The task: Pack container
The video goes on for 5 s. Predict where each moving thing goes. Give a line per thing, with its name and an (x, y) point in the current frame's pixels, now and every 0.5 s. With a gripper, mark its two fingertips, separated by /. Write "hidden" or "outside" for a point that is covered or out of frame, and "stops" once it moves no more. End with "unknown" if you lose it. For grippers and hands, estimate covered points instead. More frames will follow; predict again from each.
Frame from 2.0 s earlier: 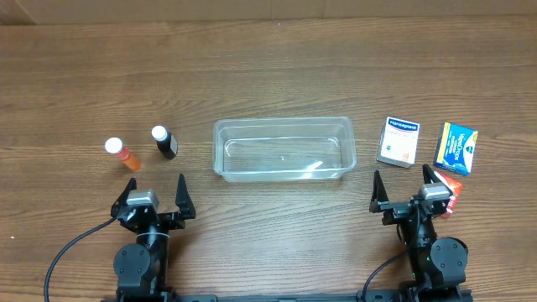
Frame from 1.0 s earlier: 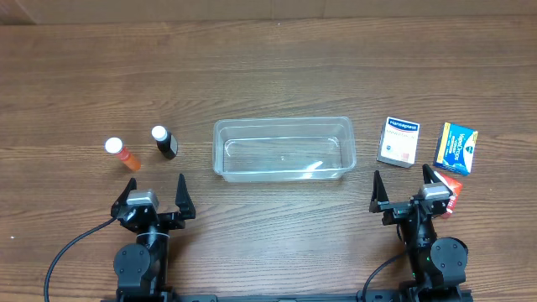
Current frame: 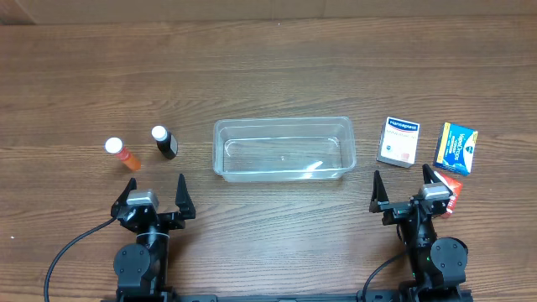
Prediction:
dark bottle with white cap: (165, 143) (165, 143) (165, 143) hidden (165, 143) (166, 143) (167, 144) (198, 125) (230, 137) (230, 141) (230, 144)
robot's left gripper: (136, 180)/(181, 176) (133, 180)/(178, 175) (124, 165)/(173, 155) (133, 146)/(181, 137) (138, 137)/(180, 126) (150, 137)/(178, 131) (158, 139)/(169, 136) (206, 107)/(218, 107) (229, 130)/(240, 128) (225, 134)/(235, 132) (220, 126)/(247, 121)
robot's right gripper: (377, 172)/(423, 167) (381, 170)/(425, 167) (379, 139)/(424, 144) (376, 145)/(421, 151) stops

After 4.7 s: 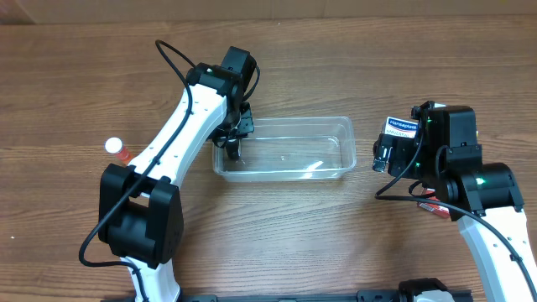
orange tube with white cap: (122, 154) (122, 154) (122, 154) (123, 154) (143, 144) (199, 135) (232, 157) stops
robot's left gripper: (225, 137)/(236, 135) (207, 107)/(250, 99) (69, 173)/(114, 139) (98, 158)/(135, 134) (118, 156)/(127, 151) (213, 143)/(224, 142) (225, 156)/(234, 156) (227, 159)/(238, 159) (212, 156)/(251, 154) (96, 140)/(141, 113) (98, 139)/(143, 112)
robot's right gripper: (376, 148)/(421, 154) (376, 148)/(421, 154) (376, 149)/(421, 155) (376, 149)/(421, 154) (376, 149)/(421, 154) (392, 144)/(438, 154) (389, 145)/(436, 154) (389, 145)/(436, 154) (389, 145)/(435, 155) (405, 120)/(447, 135) (380, 146)/(417, 156)

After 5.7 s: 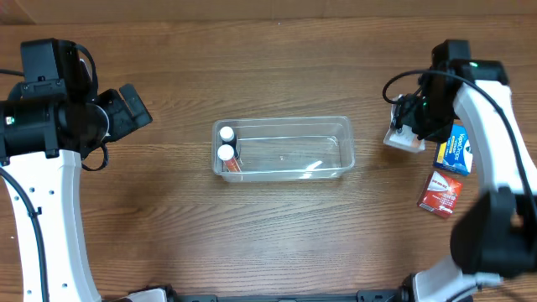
white Hansaplast box: (408, 125) (323, 129) (318, 148) stops
blue and yellow VapoDrops box: (456, 148) (456, 148) (456, 148) (456, 148) (456, 148) (449, 121) (420, 106) (306, 142) (281, 151) stops
robot's right gripper: (392, 128)/(419, 136) (314, 141)/(344, 137) (306, 153)/(341, 149) (460, 81)/(505, 106) (440, 134)/(476, 152) (438, 140)/(465, 154) (377, 89)/(411, 93) (266, 139)/(295, 139) (265, 149)/(300, 148) (453, 126)/(492, 161) (432, 179)/(466, 205)

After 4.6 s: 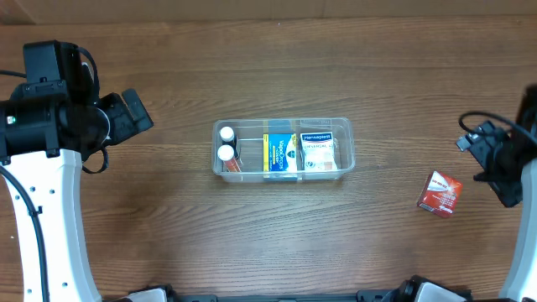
red medicine box: (441, 194) (441, 195) (439, 198) (347, 119) (267, 141) (256, 147) stops
robot's right gripper: (464, 150)/(498, 189) (424, 182)/(457, 208) (426, 187)/(450, 205) (333, 115)/(364, 114) (247, 136)/(275, 138) (244, 140)/(271, 143) (243, 143)/(273, 146) (258, 141)/(261, 141) (238, 145)/(238, 145) (251, 153)/(251, 153) (298, 150)/(298, 150)

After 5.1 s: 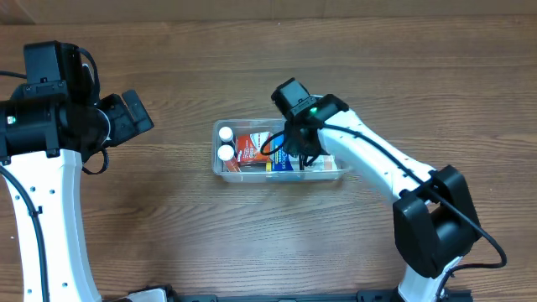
robot's left gripper: (100, 144)/(146, 118) (100, 144)/(146, 118) (100, 144)/(146, 119) (97, 139)/(144, 115) (115, 208)/(165, 191) (117, 216)/(166, 198) (118, 216)/(166, 199) (118, 216)/(166, 199) (118, 216)/(166, 199) (133, 198)/(174, 185) (136, 180)/(181, 176)
robot's right gripper: (305, 146)/(305, 146) (273, 153)/(285, 149) (278, 144)/(290, 142) (430, 88)/(477, 105) (419, 169)/(466, 186) (412, 154)/(458, 169) (406, 163)/(455, 163) (391, 167)/(435, 170) stops

